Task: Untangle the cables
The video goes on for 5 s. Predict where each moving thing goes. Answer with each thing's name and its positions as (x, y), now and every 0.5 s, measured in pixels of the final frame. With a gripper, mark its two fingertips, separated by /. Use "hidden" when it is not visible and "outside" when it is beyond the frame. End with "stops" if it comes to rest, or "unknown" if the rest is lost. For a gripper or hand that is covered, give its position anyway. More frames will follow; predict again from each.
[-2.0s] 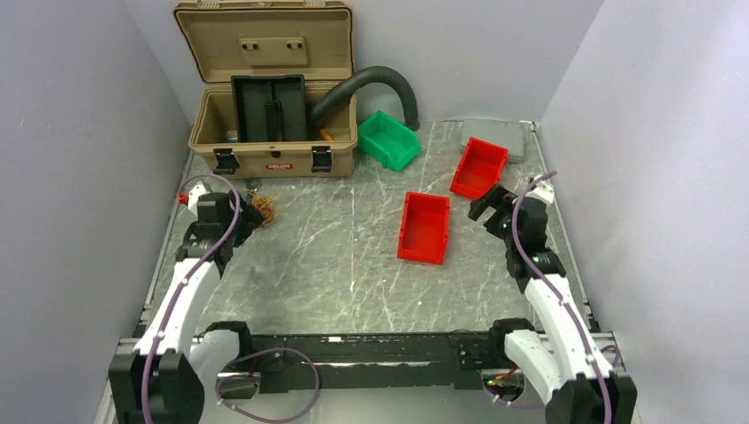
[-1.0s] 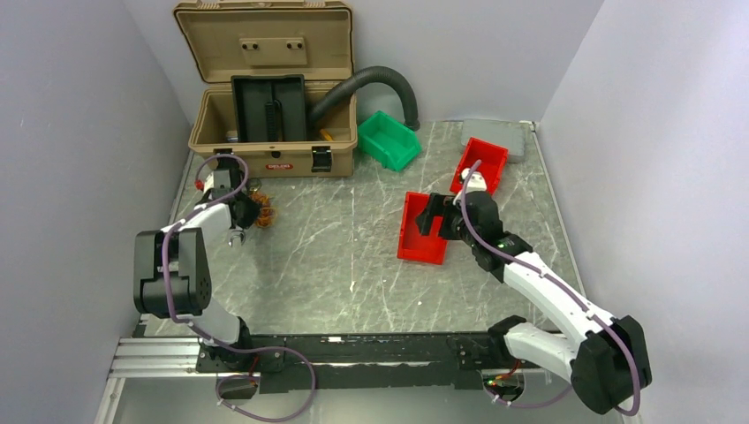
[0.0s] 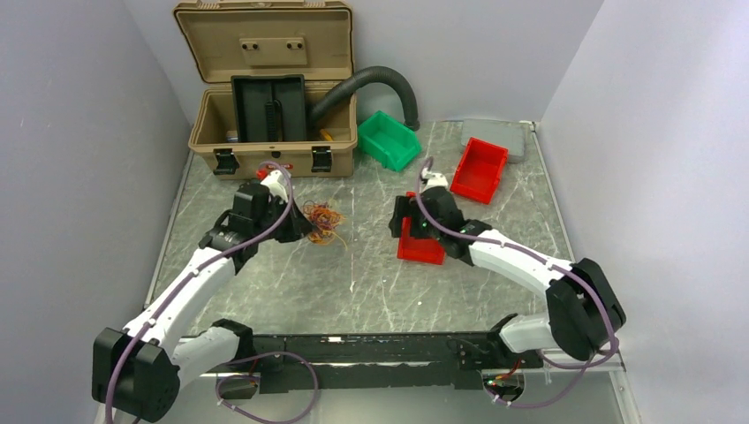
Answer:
tangled multicolored cable bundle: (322, 221) (327, 229) (330, 235) (333, 237) (349, 238) (358, 239) (376, 227) (408, 223) (407, 229) (412, 228) (425, 220)
thin orange cable: (322, 221) (327, 229) (330, 235) (333, 237) (348, 238) (357, 239) (358, 228) (351, 237) (344, 242) (331, 240) (310, 236)
thin orange cable: (322, 221) (327, 229) (330, 235) (333, 237) (348, 238) (357, 239) (360, 229) (355, 239) (349, 248) (336, 244) (313, 238)
thin yellow cable: (325, 228) (330, 235) (333, 241) (336, 242) (352, 244) (360, 246) (374, 232) (392, 230) (391, 236) (398, 234) (412, 225)
red plastic bin: (424, 227) (426, 221) (428, 214) (423, 197) stops
robot's left gripper: (314, 227)/(314, 227) (322, 237)/(322, 237) (320, 241)/(320, 241) (323, 243)/(323, 243) (341, 243)/(341, 243) (350, 242)/(350, 242) (337, 234)/(337, 234) (299, 239)/(299, 239) (322, 239)/(322, 239) (308, 238)/(308, 238) (286, 233)/(286, 233)
robot's right gripper: (391, 224)/(422, 223) (402, 221)/(431, 225) (386, 192)/(415, 196) (387, 169)/(415, 172) (370, 229)/(387, 221) (360, 237)/(364, 231) (385, 223)/(385, 223) (439, 215)/(439, 215) (417, 220)/(417, 220) (417, 221)/(417, 221) (445, 214)/(446, 214)

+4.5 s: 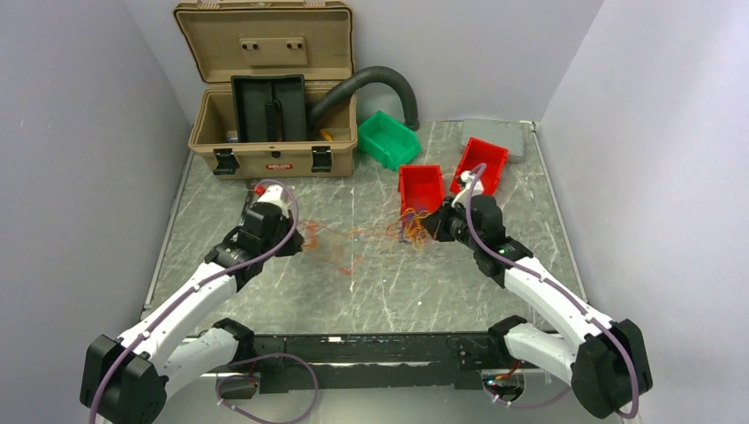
tangled multicolored cable bundle: (413, 227) (426, 219) (400, 249) stops
thin orange cable: (330, 240) (308, 235) (337, 233) (346, 238) (354, 245) (353, 255) (367, 218) (394, 189) (452, 165) (438, 133) (454, 144)
thin orange cable: (335, 244) (311, 238) (338, 240) (347, 248) (355, 258) (343, 267) (342, 267) (352, 263) stops
thin yellow cable: (399, 233) (413, 224) (392, 254) (392, 255) (389, 257) (382, 257) (379, 255) (377, 257) stops
robot's left gripper: (302, 238)/(302, 238) (291, 232)/(291, 232) (328, 228)/(329, 228) (347, 235)/(348, 236) (347, 235)/(352, 239) (339, 229)/(350, 235) (355, 233)/(369, 241) (362, 244)/(374, 246) (342, 253)/(349, 254) (326, 243)/(338, 245) (315, 237)/(342, 243)
robot's right gripper: (423, 220)/(424, 220) (440, 215)/(441, 215) (400, 229)/(418, 221) (365, 249)/(376, 231) (363, 234)/(363, 234) (371, 229)/(371, 228) (372, 184)/(372, 184) (402, 143)/(403, 143) (470, 98)/(471, 97) (463, 106)/(464, 106) (457, 110)/(457, 110)

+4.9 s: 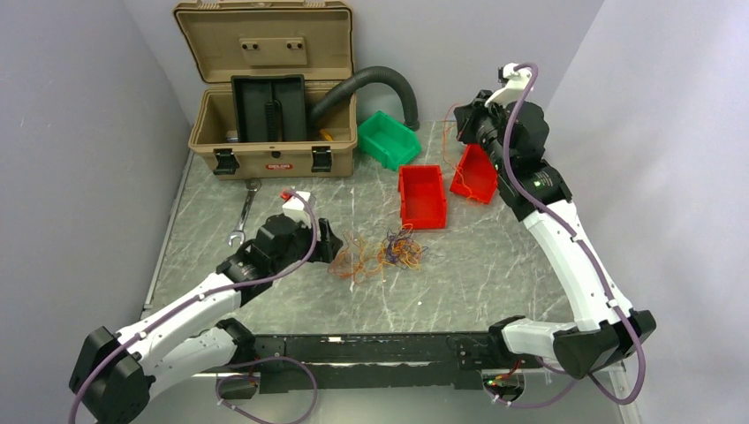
thin orange cable: (454, 145) (456, 135) (476, 135) (494, 108) (501, 111) (493, 138) (483, 165) (483, 176) stops
robot's left gripper: (317, 236)/(341, 241) (314, 231)/(342, 239) (322, 231)/(349, 241) (326, 233)/(352, 244) (327, 233)/(353, 244) (328, 234)/(354, 245) (329, 234)/(355, 245) (330, 234)/(356, 245) (332, 241)/(359, 249) (334, 245)/(359, 249) (347, 233)/(360, 234)
robot's right gripper: (457, 109)/(458, 109) (468, 111)/(469, 111) (495, 101)/(495, 101) (516, 71)/(516, 71) (529, 65)/(529, 65) (512, 98)/(513, 98) (503, 132)/(503, 132) (489, 169)/(490, 170) (459, 159)/(481, 167) (401, 243)/(425, 240) (395, 253)/(414, 252)

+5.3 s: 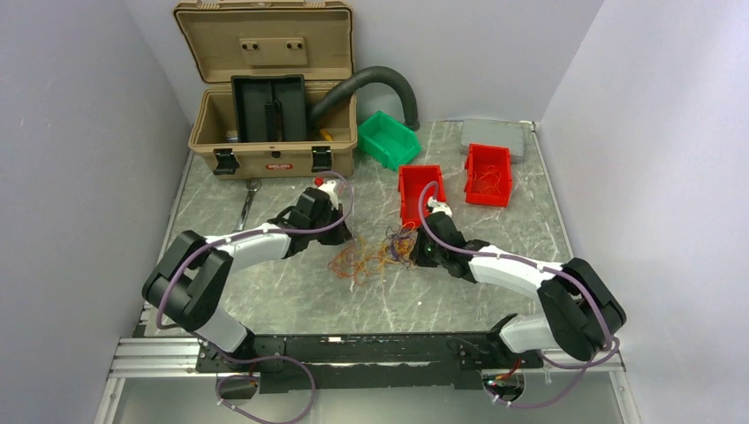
tangled multicolored cable bundle: (399, 247) (440, 250) (439, 245) (422, 254) (403, 267) (396, 271) stops
thin orange cable: (350, 261) (341, 248) (326, 243) (334, 241) (346, 239) (354, 236) (356, 234) (360, 234) (363, 230) stops
thin yellow cable: (373, 255) (395, 248) (411, 250) (402, 259) (390, 268) (385, 273) stops
robot's left gripper: (351, 236)/(351, 236) (322, 226)/(322, 226) (317, 218)/(317, 218) (337, 217)/(337, 217) (346, 219)/(346, 219) (352, 219)/(352, 219) (355, 217)/(355, 217) (363, 222)/(363, 222) (364, 227)/(364, 227) stops
robot's right gripper: (412, 255)/(413, 255) (457, 256)/(458, 256) (453, 247)/(454, 247) (406, 259)/(420, 254) (391, 251)/(405, 238) (365, 255)/(377, 235) (359, 254)/(370, 228) (350, 249)/(364, 219) (352, 238)/(371, 210) (359, 237)/(378, 208) (355, 237)/(362, 220)

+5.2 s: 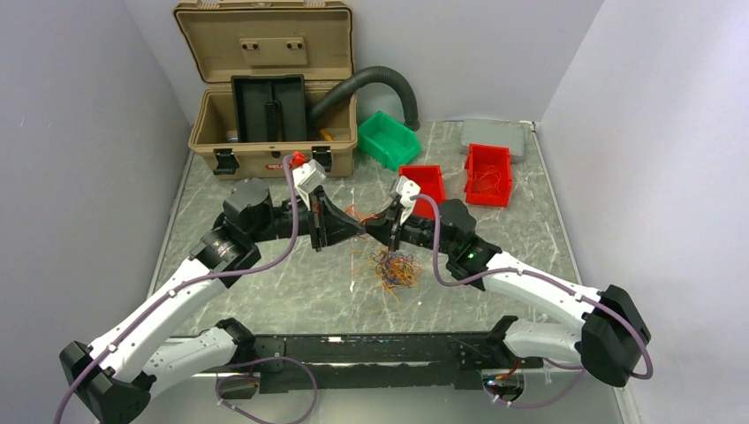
thin orange cable: (362, 225) (410, 198) (458, 172) (479, 173) (484, 177) hidden hidden (486, 175) stops
robot's left gripper: (365, 228)/(365, 228) (345, 205)/(364, 222) (340, 213)/(363, 225) (350, 224)/(372, 236) (347, 225)/(370, 235) (338, 233)/(363, 242) (342, 233)/(365, 245) (341, 248)/(365, 263) (339, 246)/(364, 261) (346, 252)/(369, 265) (361, 254)/(381, 265)
robot's right gripper: (357, 224)/(357, 224) (390, 207)/(391, 206) (458, 162)/(459, 162) (493, 151)/(494, 151) (485, 182)/(487, 183) (481, 156)/(508, 169) (434, 198)/(462, 203) (403, 253)/(425, 250) (400, 253)/(421, 249) (396, 253)/(417, 250) (395, 260)/(402, 259)

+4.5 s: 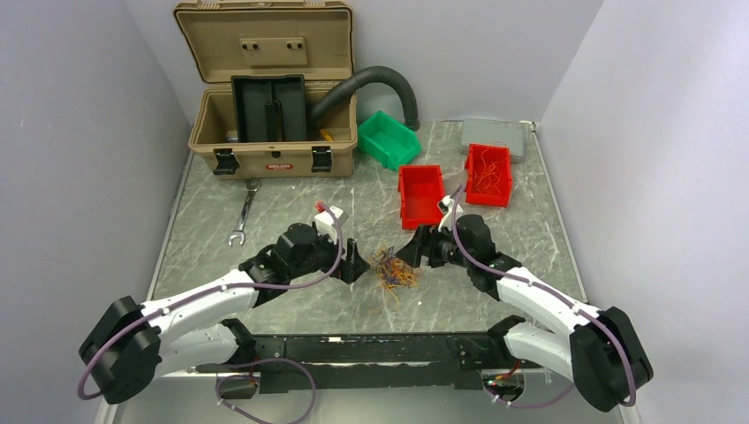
tangled multicolored cable bundle: (397, 269) (397, 269) (402, 267) (420, 262) (421, 262) (421, 262) (422, 261) (440, 260) (453, 260) stops
thin yellow cable: (386, 274) (386, 274) (390, 271) (399, 262) (403, 261) (407, 260) (400, 252) (355, 239) (336, 230) (375, 210) (407, 193)
robot's left gripper: (346, 251)/(369, 265) (361, 254)/(380, 265) (367, 258)/(378, 264) (366, 263)/(366, 263) (351, 251)/(368, 261) (370, 252)/(387, 264) (372, 253)/(372, 253) (309, 229)/(309, 229) (319, 230)/(319, 230) (360, 201)/(360, 201) (394, 183)/(394, 183)
robot's right gripper: (397, 253)/(417, 250) (395, 260)/(403, 258) (403, 258)/(404, 258) (426, 253)/(427, 253) (428, 258)/(429, 258) (425, 257)/(425, 257) (434, 255)/(434, 255) (477, 255)/(477, 255) (463, 252)/(463, 252) (448, 249)/(472, 256) (457, 241)/(484, 250)

